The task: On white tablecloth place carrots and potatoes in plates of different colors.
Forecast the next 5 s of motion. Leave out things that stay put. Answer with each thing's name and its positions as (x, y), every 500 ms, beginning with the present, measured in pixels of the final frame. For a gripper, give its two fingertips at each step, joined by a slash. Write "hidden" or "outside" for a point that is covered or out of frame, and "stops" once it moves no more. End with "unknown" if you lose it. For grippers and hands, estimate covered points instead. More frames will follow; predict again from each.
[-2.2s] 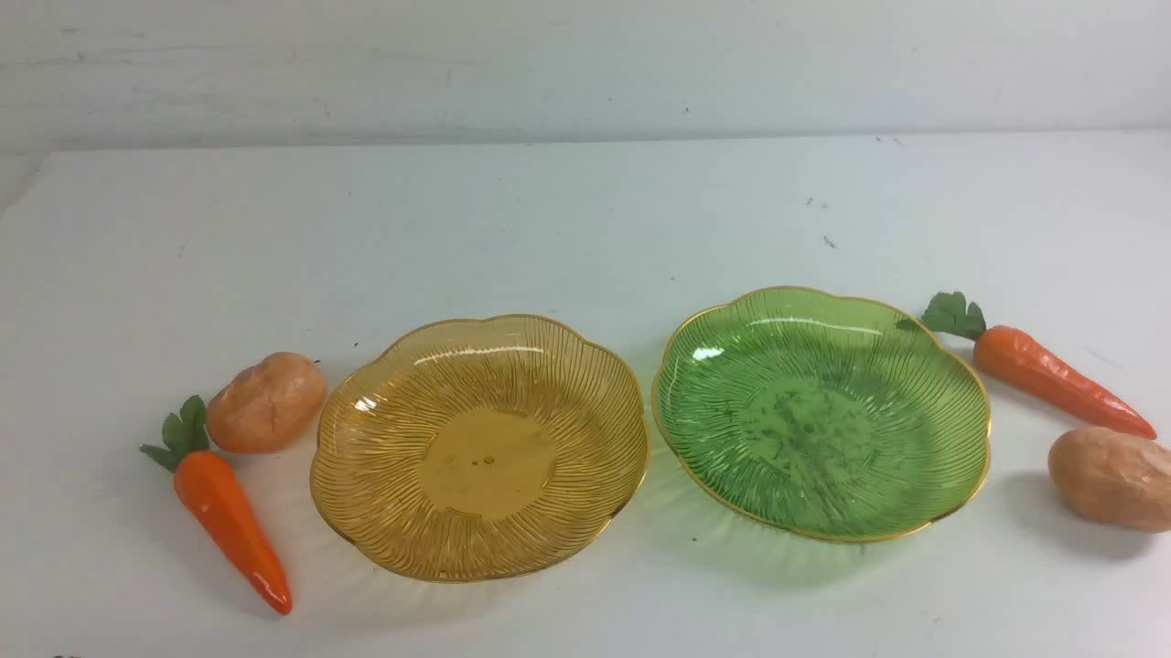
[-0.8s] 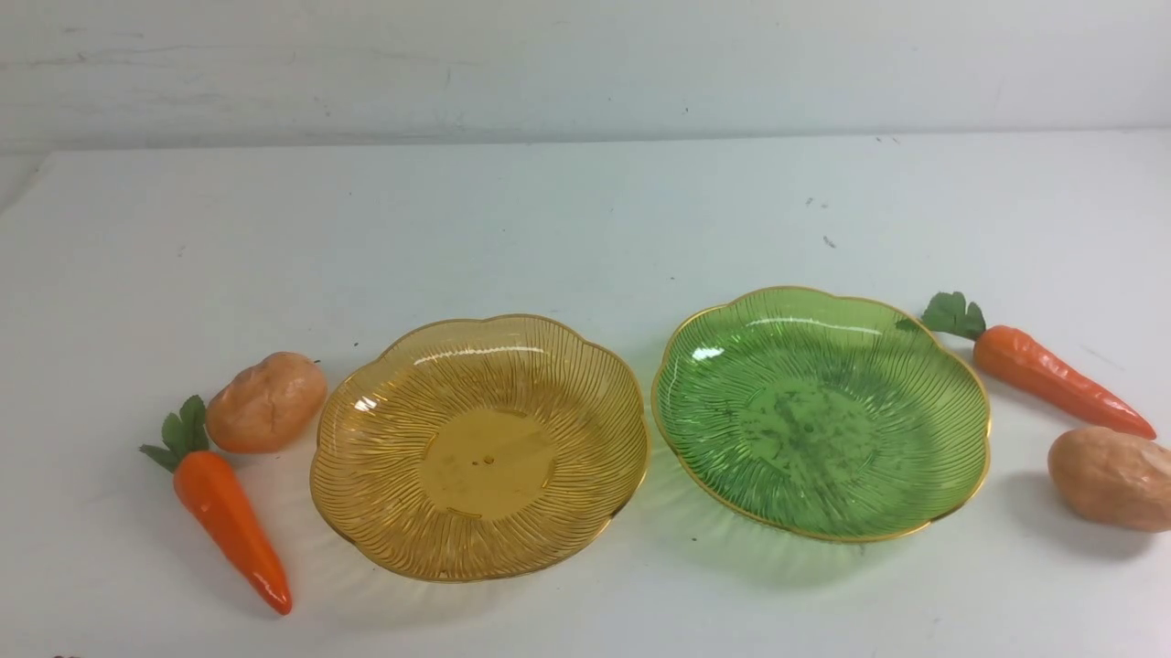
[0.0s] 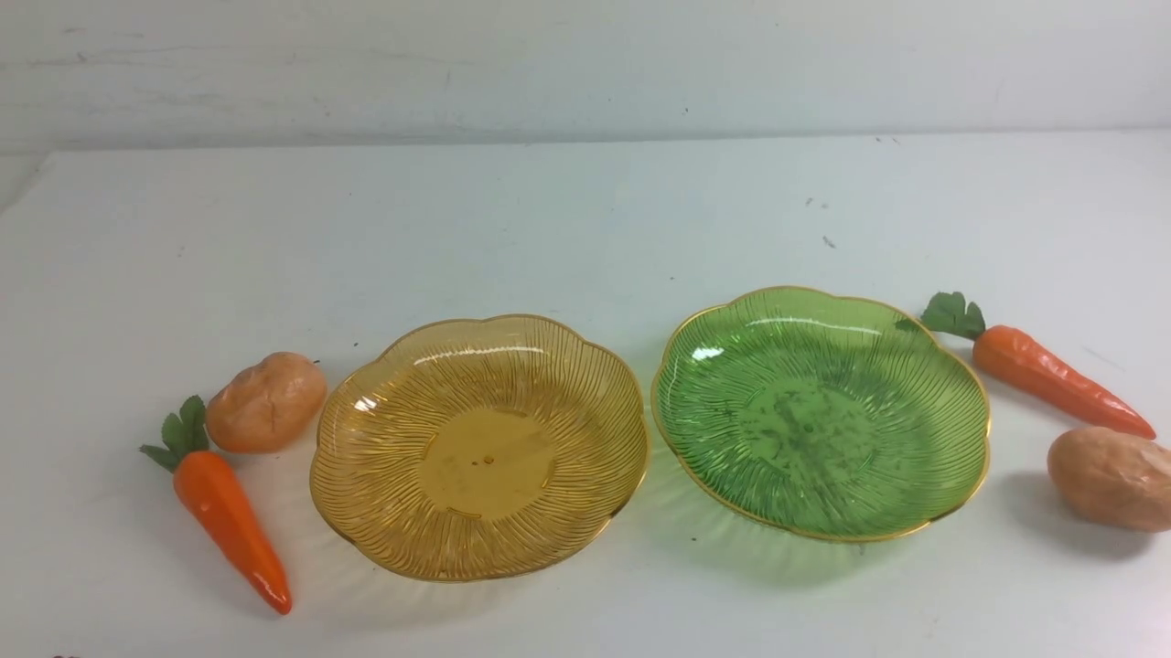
brown potato: (1116, 479) (1116, 479) (1116, 479) (1113, 458) (1079, 443) (1070, 436) (1070, 433) (1071, 435) (1090, 395) (1007, 375) (851, 408)
robot's right gripper: outside outside (1110, 447)/outside (1101, 530)/outside (1163, 504)/(1164, 504) (1085, 368)/(1099, 364) (1022, 430)/(1099, 389) (1019, 425)/(1133, 428) (1062, 404)/(1154, 395) (866, 342)/(943, 342) (822, 406)/(910, 388)

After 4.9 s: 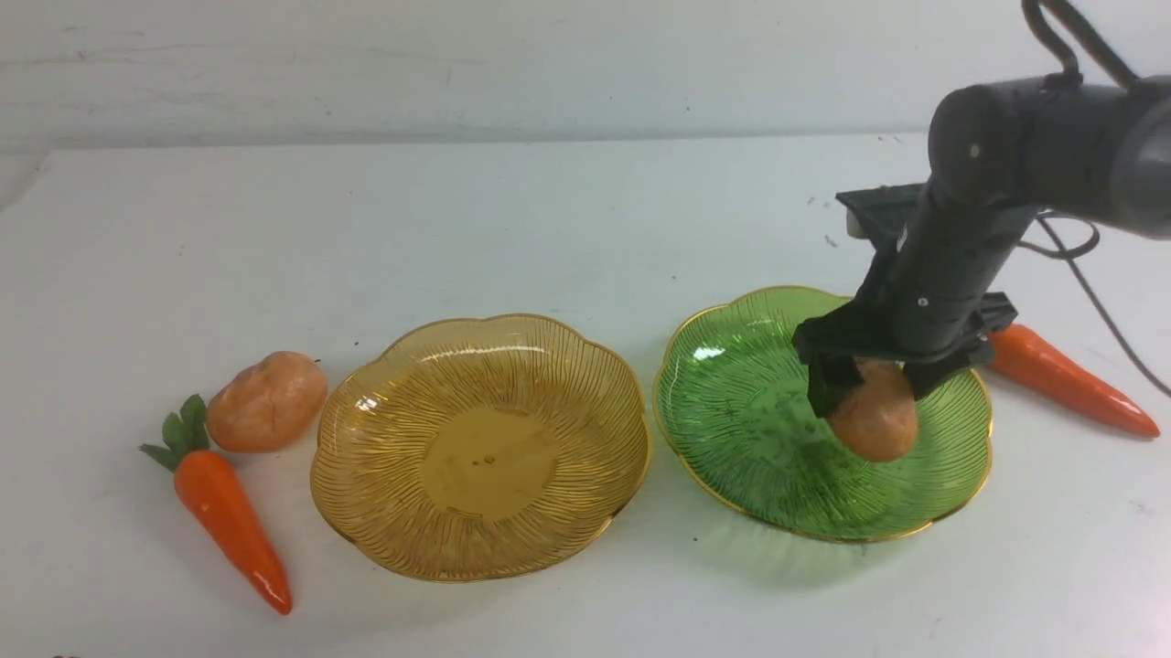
brown potato: (871, 408) (834, 410) (842, 412) stops
orange carrot with green leaves: (1041, 366) (1041, 366) (1038, 366) (1033, 366) (1030, 341) (725, 238) (580, 319) (496, 420) stops
orange carrot with green leaves: (220, 504) (220, 504) (220, 504) (220, 504) (220, 504) (220, 504) (220, 504) (220, 504) (220, 504) (218, 509) (209, 533)
robot's left gripper: outside outside outside outside outside outside outside (124, 638)/(124, 638) (191, 599)/(191, 599) (124, 528)/(192, 495) (193, 557)/(265, 520)
robot's right gripper: (817, 406)/(895, 392) (896, 301)/(943, 283) (1084, 290)/(1127, 284) (1012, 394)/(1069, 373) (1044, 363)/(1073, 353) (764, 182)/(792, 181) (520, 386)/(573, 358) (782, 66)/(784, 65) (1099, 373)/(1099, 373) (1149, 430)/(1149, 430) (1150, 427)/(1150, 427)

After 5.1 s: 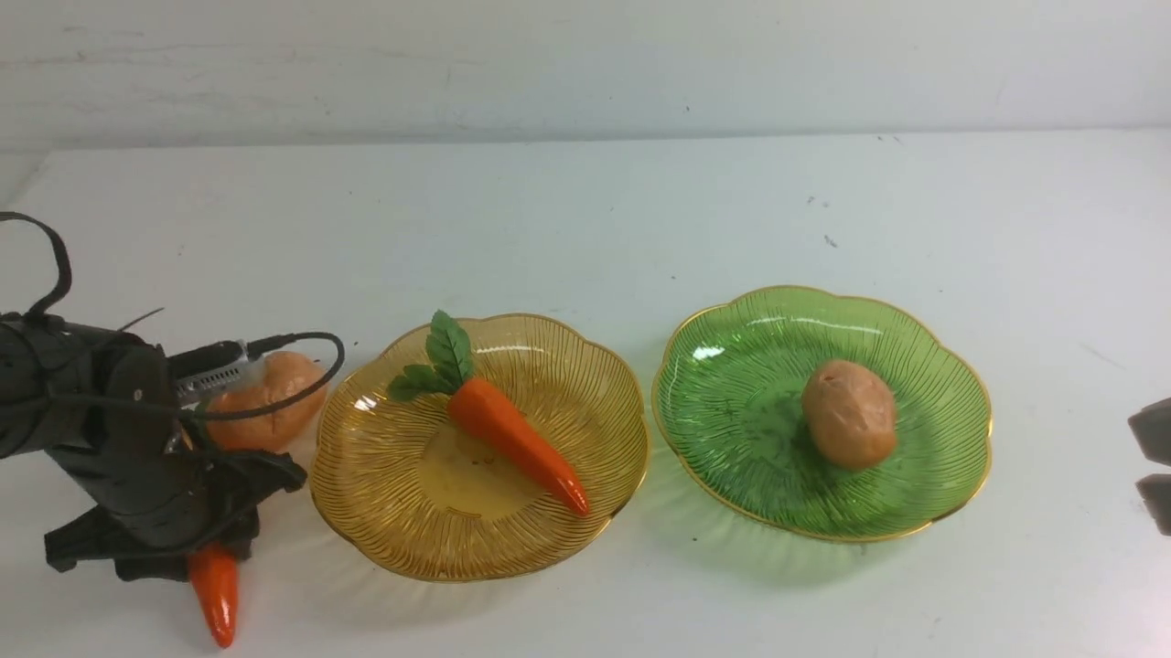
orange carrot with green leaves: (207, 537) (307, 495) (408, 453) (428, 444) stops
light brown potato: (267, 402) (265, 405) (262, 409) (261, 411) (259, 413) (258, 415) (420, 398) (582, 382) (745, 366) (740, 383) (732, 377)
robot's left gripper: (196, 555)/(256, 526) (340, 429)/(375, 417) (359, 337)/(449, 320) (208, 346)/(213, 346) (173, 335)/(252, 313) (222, 413)/(304, 386) (239, 221)/(298, 196) (699, 322)/(766, 307) (709, 312)/(792, 295) (695, 238)/(696, 238) (689, 241)/(689, 241)
robot's right gripper: (1151, 430)/(1151, 430) (1154, 431)/(1154, 431) (1154, 431)/(1154, 431) (1145, 433)/(1145, 433) (1140, 434)/(1140, 434) (1132, 421)/(1132, 421) (1133, 407)/(1133, 407) outside outside outside outside

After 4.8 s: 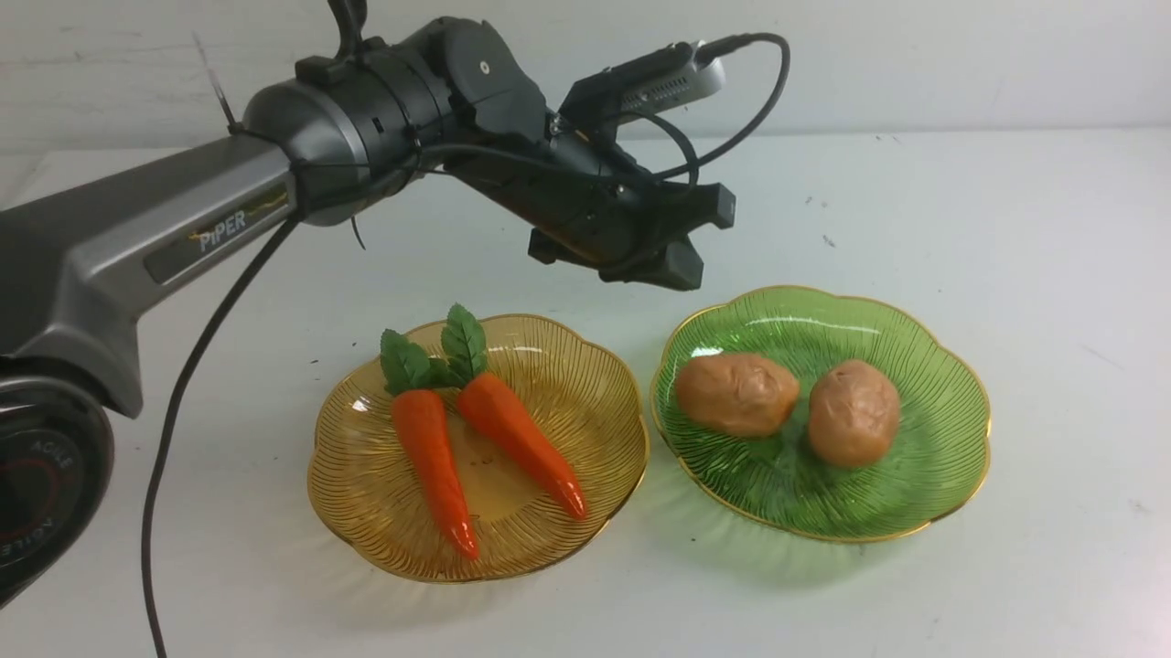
robot's left gripper: (696, 239)/(696, 239) (578, 210)/(578, 210) (354, 137)/(354, 137) (103, 270)/(103, 270) (157, 566)/(157, 566) (161, 564)/(161, 564) (74, 636)/(74, 636) outside stops

